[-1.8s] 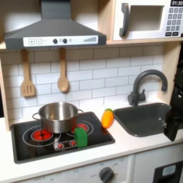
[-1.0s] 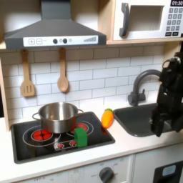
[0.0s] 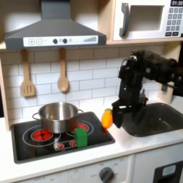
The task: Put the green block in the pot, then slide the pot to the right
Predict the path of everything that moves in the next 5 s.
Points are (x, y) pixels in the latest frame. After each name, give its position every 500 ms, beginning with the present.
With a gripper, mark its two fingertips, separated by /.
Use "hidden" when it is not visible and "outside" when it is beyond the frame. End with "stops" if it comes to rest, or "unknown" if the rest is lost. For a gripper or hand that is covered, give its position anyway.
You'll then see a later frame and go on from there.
gripper: (118, 126)/(134, 122) (102, 122)/(117, 118) (85, 120)/(100, 117) (75, 121)/(91, 118) (72, 125)/(88, 122) (72, 130)/(88, 127) (73, 137)/(88, 133) (73, 141)/(88, 137) (73, 144)/(88, 140) (72, 146)/(87, 143) (75, 147)/(83, 145)

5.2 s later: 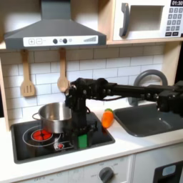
green block: (81, 139) (86, 133) (88, 124) (85, 114) (79, 108) (72, 104) (66, 102) (63, 104) (58, 119) stops
gripper: (77, 148)/(85, 145) (82, 142)/(90, 140) (83, 132)/(91, 129) (80, 121)/(88, 118) (71, 113)/(79, 111) (65, 110)/(72, 108) (58, 108)/(66, 106) (56, 107)/(64, 105) (52, 109)/(66, 105) (51, 111)/(65, 107) (53, 115)/(67, 111)

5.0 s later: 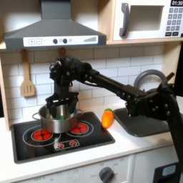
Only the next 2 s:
green block: (59, 120) (63, 121) (69, 122) (77, 123) (81, 124)
steel pot: (58, 117) (62, 118) (69, 120) (77, 121) (81, 121)
gripper: (53, 115)/(67, 111) (58, 122)/(72, 118) (67, 121)/(81, 118) (75, 122)/(89, 118) (82, 121)/(96, 118)

